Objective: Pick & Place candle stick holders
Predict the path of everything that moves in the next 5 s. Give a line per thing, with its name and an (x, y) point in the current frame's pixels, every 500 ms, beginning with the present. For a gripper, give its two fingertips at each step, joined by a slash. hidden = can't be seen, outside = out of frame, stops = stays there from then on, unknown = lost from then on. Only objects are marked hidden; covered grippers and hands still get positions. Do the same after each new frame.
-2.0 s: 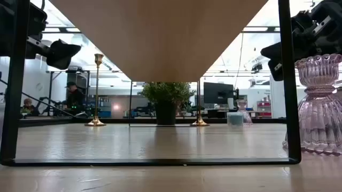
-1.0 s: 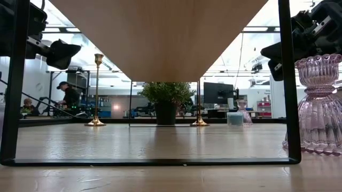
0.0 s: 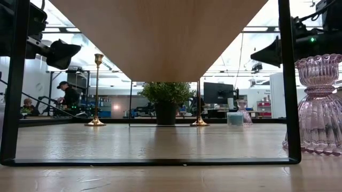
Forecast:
brass candlestick holder: (199, 91) (199, 91) (199, 91) (199, 91) (199, 91) (199, 91) (199, 91) (200, 84) (208, 64) (216, 46) hidden
robot's right gripper: (250, 55)/(250, 55) (250, 40)/(250, 40) (223, 47)/(223, 47) (209, 60)/(209, 60) (204, 75)/(204, 75) (199, 76)/(204, 78) (196, 75)/(200, 78) (198, 74)/(198, 74) (209, 49)/(210, 49) (213, 22)/(214, 22) (199, 1)/(199, 1)

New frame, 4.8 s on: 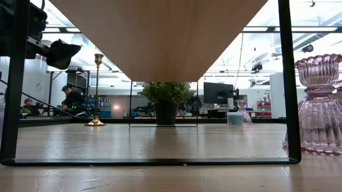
robot's right gripper: (205, 3)/(205, 3) (189, 7)/(189, 7) (184, 14)/(184, 15) (183, 17)/(183, 18) (182, 17)/(183, 19) (181, 14)/(181, 14) (175, 10)/(175, 11) (168, 13)/(169, 14) (168, 14)/(169, 14) (167, 12)/(170, 16) (174, 18)/(177, 25)

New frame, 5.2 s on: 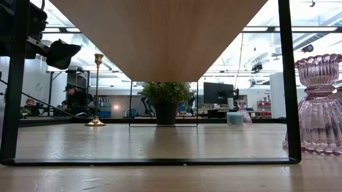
brass candlestick holder: hidden hidden hidden hidden hidden hidden (300, 8) (262, 6) (219, 13) (202, 29) hidden
pink glass candle holder: (320, 105) (320, 105) (320, 105) (320, 105) (320, 105) (316, 105) (281, 106) (263, 107) stops
robot's right gripper: (184, 18)/(186, 25) outside outside outside outside outside outside outside (211, 16)/(211, 16) (193, 34)/(193, 34) (185, 37)/(185, 37)

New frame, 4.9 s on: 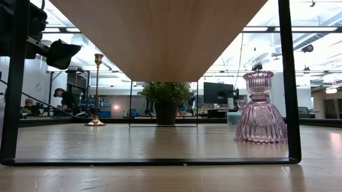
robot's left gripper: (82, 61)/(49, 44) (82, 61)/(49, 44) (82, 61)/(49, 44) (82, 61)/(49, 44) (82, 61)/(49, 44) (82, 61)/(49, 44) (86, 65)/(62, 48) (91, 43)/(70, 15) outside outside outside
robot's right gripper: (187, 38)/(187, 38) (185, 37)/(185, 37) (186, 39)/(187, 39) (184, 40)/(184, 40) (182, 40)/(182, 40) (181, 39)/(184, 41) (198, 32)/(200, 36) (223, 10)/(223, 11) (243, 12)/(243, 13) (260, 25)/(260, 25) (263, 30)/(263, 30)

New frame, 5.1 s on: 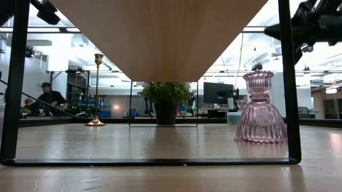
brass candlestick holder: (97, 90) (97, 90) (97, 90) (97, 90) (97, 90) (97, 90) (97, 90) (97, 90) (97, 90) (104, 83) (109, 50)
robot's left gripper: outside outside outside (84, 13)/outside (78, 54)/(92, 42) (76, 70)/(94, 68) (81, 78)/(100, 76) (92, 82)/(110, 79) (100, 83)/(109, 81) (111, 71)/(112, 70) (118, 39)/(118, 38)
robot's right gripper: (264, 32)/(264, 33) (264, 48)/(264, 48) (264, 49)/(264, 49) (264, 51)/(264, 51) (264, 51)/(264, 51) stops

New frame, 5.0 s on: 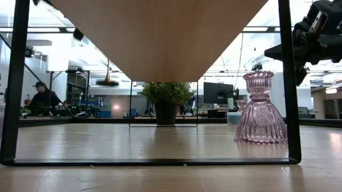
robot's left gripper: (118, 39)/(118, 38) (129, 18)/(129, 18) (144, 20)/(144, 20) (148, 25)/(148, 24) (150, 30)/(151, 29) (144, 35)/(146, 30) (122, 46)/(124, 39) (103, 63)/(106, 56) (91, 63)/(91, 61) (88, 42)/(88, 42) (79, 47)/(79, 47)
robot's right gripper: (264, 54)/(264, 54) (264, 54)/(264, 54) (264, 54)/(264, 54) (264, 54)/(264, 54) (264, 54)/(264, 54) (264, 54)/(264, 54) (264, 54)/(264, 54) (263, 34)/(263, 34) (262, 34)/(262, 34) (260, 40)/(260, 40) (256, 61)/(256, 61)

